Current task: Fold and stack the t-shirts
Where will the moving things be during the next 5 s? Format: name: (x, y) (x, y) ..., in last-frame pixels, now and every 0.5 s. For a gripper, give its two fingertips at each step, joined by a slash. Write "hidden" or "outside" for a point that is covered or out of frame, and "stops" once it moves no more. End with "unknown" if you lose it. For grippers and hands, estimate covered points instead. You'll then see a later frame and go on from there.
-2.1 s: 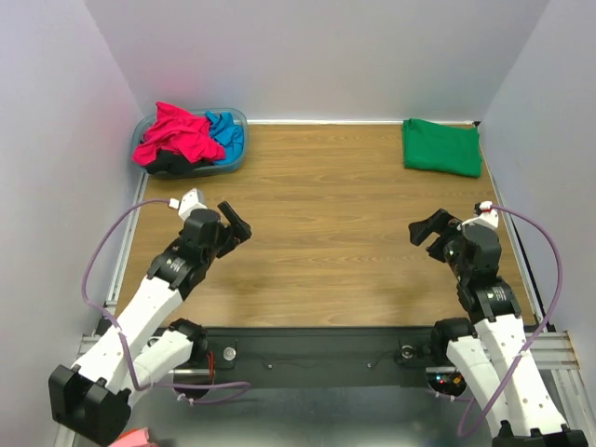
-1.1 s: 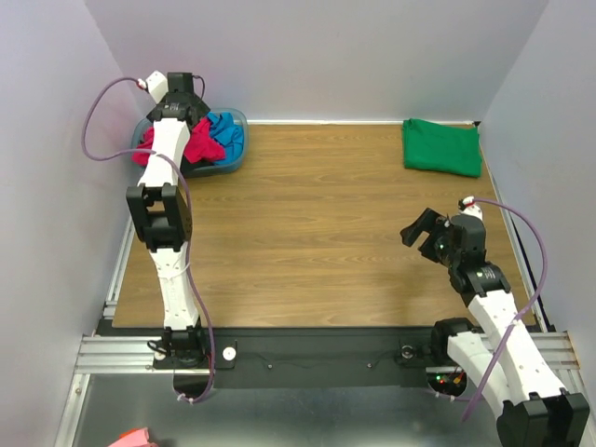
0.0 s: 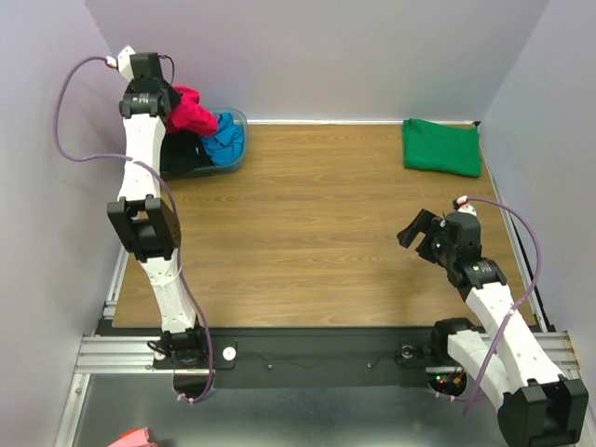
pink-red t-shirt: (183, 112) (262, 91) (339, 223) (339, 229) (339, 229) (337, 227) (315, 205) (303, 193) stops
robot's left gripper: (170, 102)/(173, 99) (264, 76)/(269, 75) (244, 177)/(275, 166) (246, 236)/(274, 225) (326, 276)/(355, 281) (349, 286)/(378, 294) (269, 240)/(297, 231) (271, 244)/(301, 237) (279, 252)/(305, 245) (284, 246)/(284, 246) (252, 245)/(252, 245)
robot's right gripper: (399, 233)/(425, 247) (401, 231)/(426, 244) (435, 211)/(462, 229) (406, 238)/(434, 253) (407, 229)/(432, 249) (423, 209)/(446, 230) (414, 218)/(437, 237) (404, 222)/(426, 239) (398, 225)/(421, 241) (399, 226)/(422, 243) (368, 229)/(394, 240)

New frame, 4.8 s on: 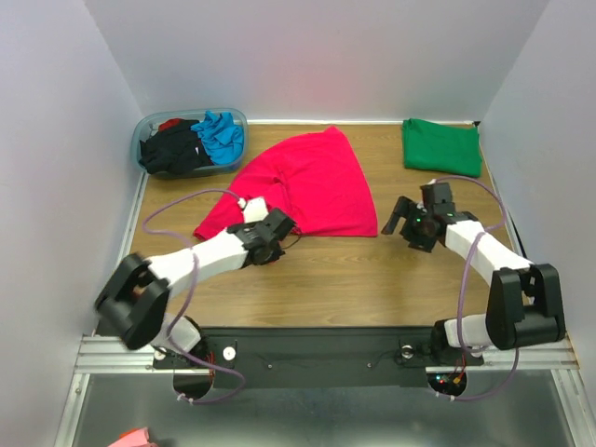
pink-red t-shirt: (301, 193) (299, 193) (297, 193) (295, 207) (299, 206) (313, 197) (319, 142) (324, 162) (326, 203) stops
robot's left gripper: (269, 253)/(269, 253) (232, 254)/(232, 254) (225, 254)/(225, 254) (215, 208)/(215, 208) (153, 148)/(153, 148) (217, 60)/(218, 60) (208, 35)/(208, 35) (241, 245)/(248, 242) (214, 241)/(238, 221) (246, 253)/(272, 239) (249, 274)/(262, 266)
robot's right gripper: (383, 231)/(408, 245) (363, 227)/(382, 234) (372, 225)/(373, 225) (411, 170)/(411, 170) (488, 126)/(488, 126) (447, 97)/(447, 97) (466, 70)/(466, 70) (430, 225)/(435, 226) (413, 236)/(444, 250) (385, 235)/(414, 246) (386, 242)/(414, 253)

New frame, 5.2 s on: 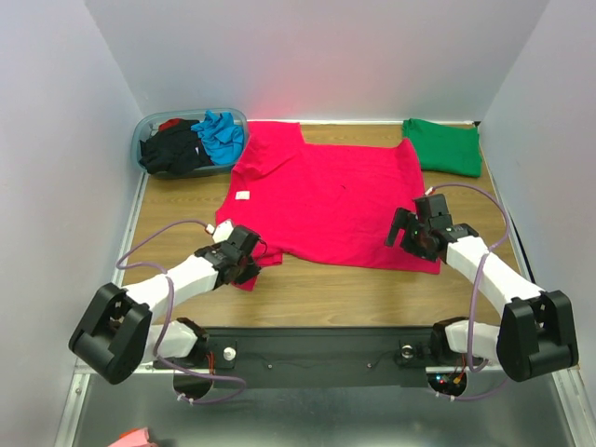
pink-red t-shirt: (326, 203) (327, 207) (328, 213) (327, 215) (327, 215) (327, 215) (327, 215) (327, 211) (329, 204) (328, 197) (328, 192)
robot's left gripper: (252, 274)/(255, 272) (261, 282)/(261, 282) (265, 321)/(265, 321) (253, 306)/(286, 298) (248, 323)/(276, 313) (264, 317)/(264, 317) (264, 309)/(264, 309) (272, 290)/(272, 290) (269, 249)/(269, 249) (265, 212)/(265, 212) (262, 193)/(262, 193)
robot's right gripper: (387, 242)/(415, 253) (390, 246)/(419, 257) (394, 245)/(423, 256) (404, 233)/(433, 248) (413, 240)/(439, 259) (423, 251)/(444, 274) (429, 259)/(436, 267) (429, 259)/(429, 259) (427, 231)/(427, 231) (427, 211)/(427, 211) (429, 202)/(429, 202)

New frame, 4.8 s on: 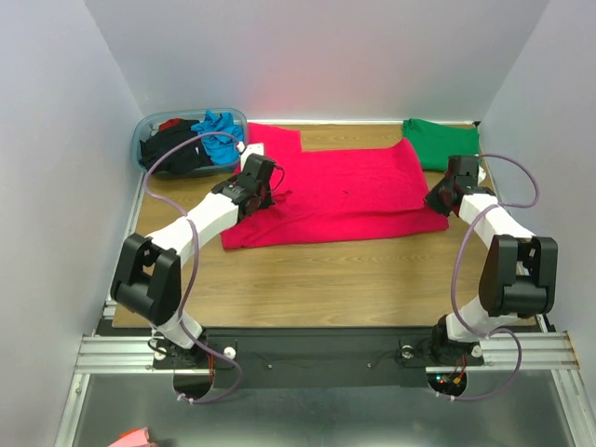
pink-red t-shirt: (328, 193) (329, 191) (329, 190) (328, 206) (324, 235) (322, 245) stops
robot's left gripper: (262, 199)/(262, 199) (247, 183)/(268, 181) (251, 190)/(275, 186) (255, 225)/(278, 218) (247, 270)/(268, 256) (227, 242)/(252, 224) (245, 170)/(273, 159) (233, 161)/(259, 153) (234, 160)/(258, 152) (240, 138)/(266, 127) (252, 180)/(275, 172)
robot's right gripper: (429, 203)/(429, 203) (421, 192)/(436, 205) (410, 188)/(434, 205) (395, 208)/(419, 224) (404, 252)/(423, 274) (410, 222)/(432, 244) (411, 202)/(436, 221) (411, 209)/(437, 227) stops

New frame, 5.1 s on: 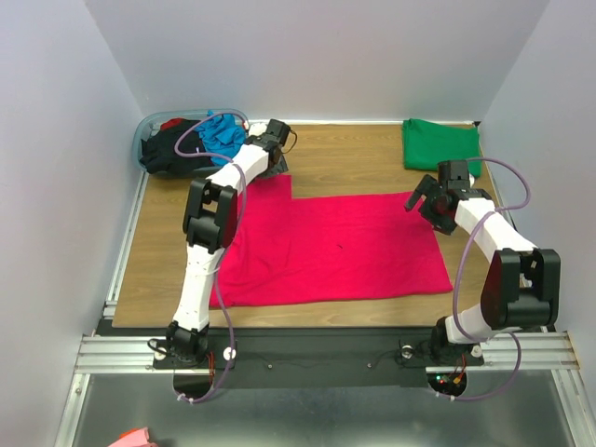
robot's left gripper: (252, 181)/(275, 173) (249, 179)/(270, 169) (254, 177)/(261, 174) (253, 179)/(264, 175) (256, 170)/(267, 165) (263, 172)/(264, 171) (264, 177)/(264, 177) (264, 178)/(264, 178) (264, 175)/(264, 175) (262, 184)/(262, 184) (254, 213)/(254, 213)
robot's right gripper: (409, 210)/(435, 227) (408, 210)/(434, 227) (407, 211)/(433, 228) (407, 182)/(433, 197) (405, 188)/(431, 202) (405, 190)/(431, 204) (406, 178)/(429, 189) (410, 187)/(426, 194) (416, 193)/(420, 195) (421, 196)/(422, 196) (421, 207)/(422, 207)

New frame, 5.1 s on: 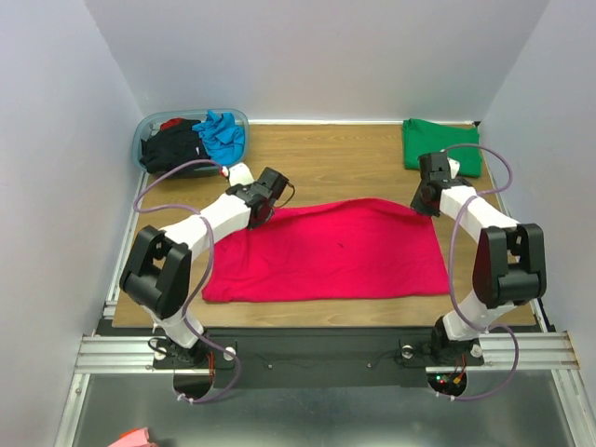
pink-red t-shirt: (328, 252) (328, 259) (328, 262) (328, 263) (328, 263) (328, 265) (330, 270) (332, 269) (333, 261) (338, 233) (319, 240)
robot's left gripper: (254, 219)/(254, 219) (250, 247)/(250, 247) (250, 259)/(250, 259) (242, 288)/(265, 274) (254, 242)/(284, 227) (253, 260)/(281, 249) (245, 294)/(274, 280) (252, 279)/(282, 265) (259, 264)/(286, 252) (304, 172)/(329, 163) (324, 164)/(346, 151)
robot's right gripper: (422, 210)/(423, 211) (428, 215)/(429, 216) (430, 222)/(431, 222) (424, 232)/(449, 244) (392, 226)/(419, 238) (384, 237)/(410, 249) (388, 233)/(414, 247) (389, 236)/(416, 249) (389, 238)/(416, 250) (353, 267)/(378, 275) (294, 315)/(318, 311)

